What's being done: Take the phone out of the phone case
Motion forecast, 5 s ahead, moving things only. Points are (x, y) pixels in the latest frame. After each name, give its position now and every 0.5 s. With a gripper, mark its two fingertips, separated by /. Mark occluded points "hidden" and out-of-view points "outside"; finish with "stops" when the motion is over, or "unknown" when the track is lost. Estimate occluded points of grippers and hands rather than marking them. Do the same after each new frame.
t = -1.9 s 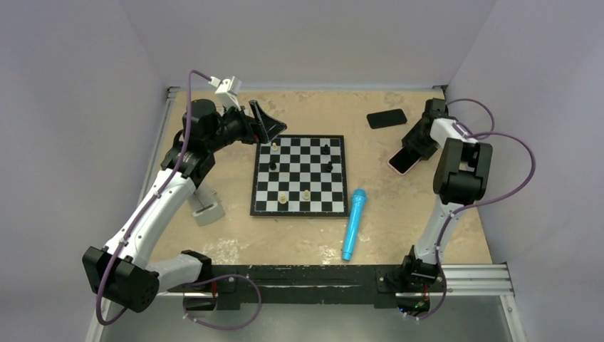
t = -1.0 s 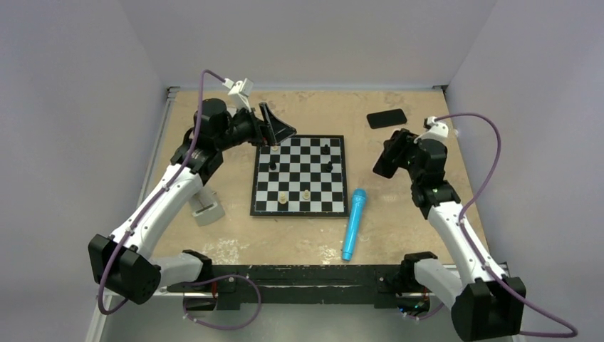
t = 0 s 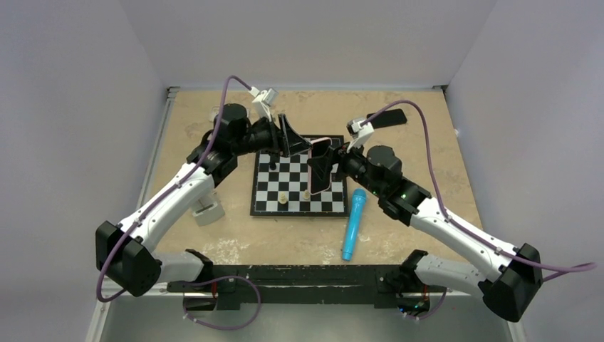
black smartphone: (319, 166) (311, 164) (309, 167) (309, 166) (315, 169) (315, 169) (311, 163) (301, 165) (288, 173) (287, 179) (289, 181)
pink phone case: (319, 166) (311, 164) (309, 167) (309, 166) (315, 169) (315, 169) (311, 163) (301, 165) (288, 173) (287, 179) (289, 181)
robot's left gripper: (300, 143)/(312, 145) (308, 149)/(314, 151) (306, 151)/(308, 152) (306, 149)/(308, 151) (313, 151)/(314, 153) (316, 150)/(317, 152) (322, 147)/(322, 148) (310, 146)/(311, 146) (293, 152)/(294, 153) (292, 158)/(293, 158) (294, 160)/(295, 161)
robot's right gripper: (311, 159)/(328, 152) (301, 159)/(319, 150) (297, 164)/(319, 152) (312, 171)/(330, 160) (307, 186)/(310, 179) (310, 184)/(310, 182) (307, 178)/(307, 177) (308, 187)/(311, 175) (303, 203)/(300, 194) (297, 209)/(295, 204) (299, 212)/(297, 208)

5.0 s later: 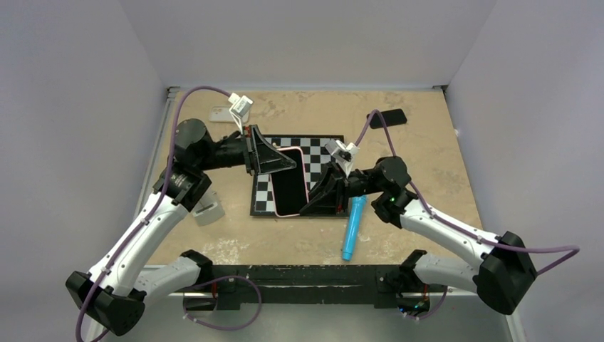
black smartphone: (289, 181) (290, 182) (291, 182) (290, 175) (284, 158) (283, 149) (284, 143) (282, 139) (282, 132) (288, 118) (283, 117)
pink phone case: (289, 181) (290, 182) (291, 182) (290, 175) (284, 158) (283, 149) (284, 143) (282, 139) (282, 132) (288, 118) (283, 117)
robot's left gripper: (295, 160)/(295, 161) (296, 160)/(296, 161) (295, 161)/(296, 161) (297, 153)/(297, 153) (296, 137)/(295, 136) (292, 118)/(292, 117) (294, 117)/(293, 116) (288, 113)/(288, 113) (283, 100)/(282, 100) (287, 92)/(286, 91) (282, 90)/(281, 90)
robot's right gripper: (299, 212)/(298, 208) (301, 213)/(299, 208) (301, 214)/(299, 209) (305, 211)/(302, 205) (294, 195)/(291, 189) (296, 170)/(297, 163) (289, 176)/(288, 169) (295, 170)/(294, 166) (293, 180)/(293, 161) (289, 159)/(291, 145) (286, 157)/(287, 143)

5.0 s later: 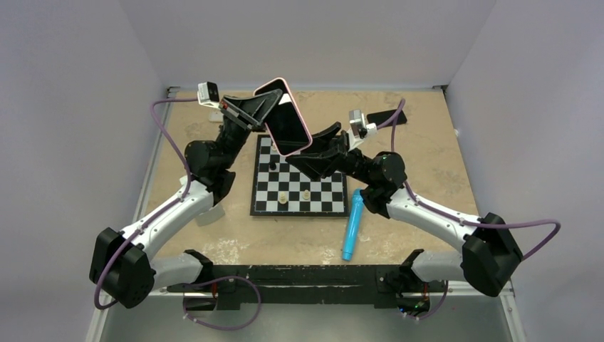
black smartphone: (283, 117) (282, 116) (278, 113) (274, 113) (273, 121) (274, 128) (274, 143) (278, 142) (274, 142) (267, 136) (262, 132)
pink phone case: (283, 117) (282, 116) (278, 113) (274, 113) (273, 121) (274, 128) (274, 143) (278, 142) (274, 142) (267, 136) (262, 132)
robot's left gripper: (282, 90)/(281, 90) (282, 89)/(280, 88) (276, 87)/(274, 86) (273, 88)/(271, 88) (273, 96)/(272, 94) (278, 102)/(276, 101) (282, 112)/(281, 112) (286, 115)/(286, 115) (282, 115)/(282, 115) (276, 110)/(276, 110) (273, 104)/(272, 104)
robot's right gripper: (286, 157)/(288, 143) (282, 160)/(282, 142) (272, 151)/(274, 140) (270, 149)/(272, 141) (266, 157)/(267, 148) (270, 161)/(269, 155) (289, 165)/(290, 153) (287, 184)/(284, 169) (281, 180)/(280, 175) (274, 175)/(273, 172) (270, 165)/(269, 161)

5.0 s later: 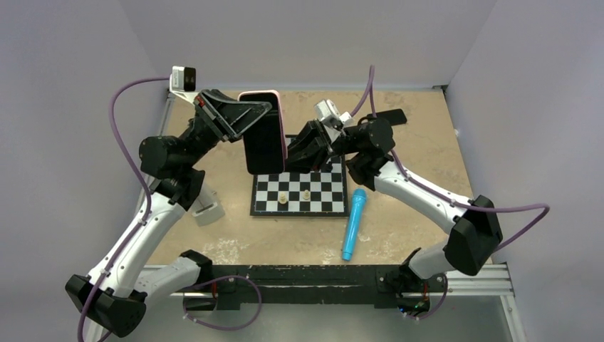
black smartphone: (262, 132) (271, 145) (258, 147) (260, 148) (263, 148) (266, 151) (274, 157) (280, 164) (283, 163) (281, 152) (280, 143)
pink phone case: (262, 132) (271, 145) (258, 147) (260, 148) (263, 148) (266, 151) (274, 157) (279, 164) (282, 163) (281, 152) (273, 135)
robot's left gripper: (273, 104)/(272, 104) (280, 117)/(280, 117) (263, 119)/(264, 119) (266, 120)/(266, 120) (272, 120)/(272, 120) (276, 137)/(279, 141) (274, 172)/(275, 193) (274, 192)/(272, 204) (274, 195)/(273, 202) (270, 179)/(271, 182) (257, 156)/(260, 156)
robot's right gripper: (270, 165)/(269, 161) (281, 181)/(279, 164) (291, 179)/(289, 173) (281, 181)/(279, 178) (272, 174)/(270, 171) (268, 171)/(268, 170) (279, 183)/(278, 183) (285, 188)/(284, 188) (288, 191)/(287, 191) (283, 179)/(282, 178) (275, 167)/(275, 166)

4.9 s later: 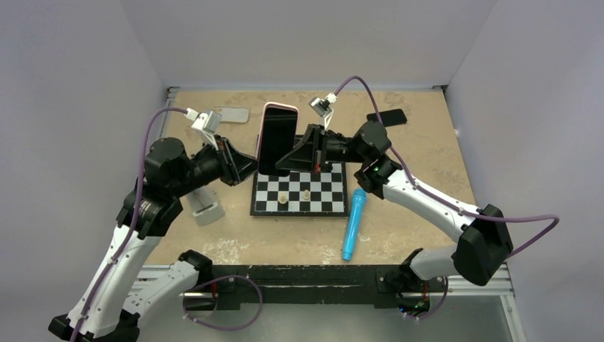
black smartphone: (277, 141) (301, 156) (332, 144) (340, 144) (343, 144) (343, 149) (344, 152) (364, 138) (403, 141) (403, 137) (394, 138)
pink phone case: (277, 138) (248, 117) hidden hidden hidden hidden hidden (226, 140) stops
robot's left gripper: (261, 159)/(263, 160) (237, 135)/(240, 133) (224, 128)/(224, 125) (220, 132)/(220, 129) (224, 137)/(223, 134) (228, 139)/(228, 136) (236, 151)/(231, 126) (248, 123)/(249, 96) (260, 105)/(282, 100) (243, 111)/(271, 115) (233, 107)/(263, 112)
robot's right gripper: (275, 167)/(275, 166) (298, 177)/(299, 176) (327, 163)/(327, 163) (333, 163)/(334, 162) (337, 164)/(337, 164) (337, 168)/(338, 167) (337, 171)/(337, 171) (356, 151)/(357, 151) (392, 147)/(392, 148) (393, 138)/(393, 139) (379, 138)/(379, 139)

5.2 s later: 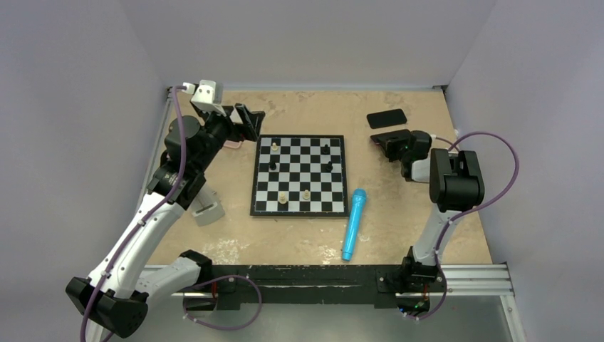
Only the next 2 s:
robot's right gripper: (379, 139)/(380, 140) (380, 138)/(380, 140) (380, 127)/(381, 143) (380, 140)/(386, 155) (391, 138)/(412, 141)

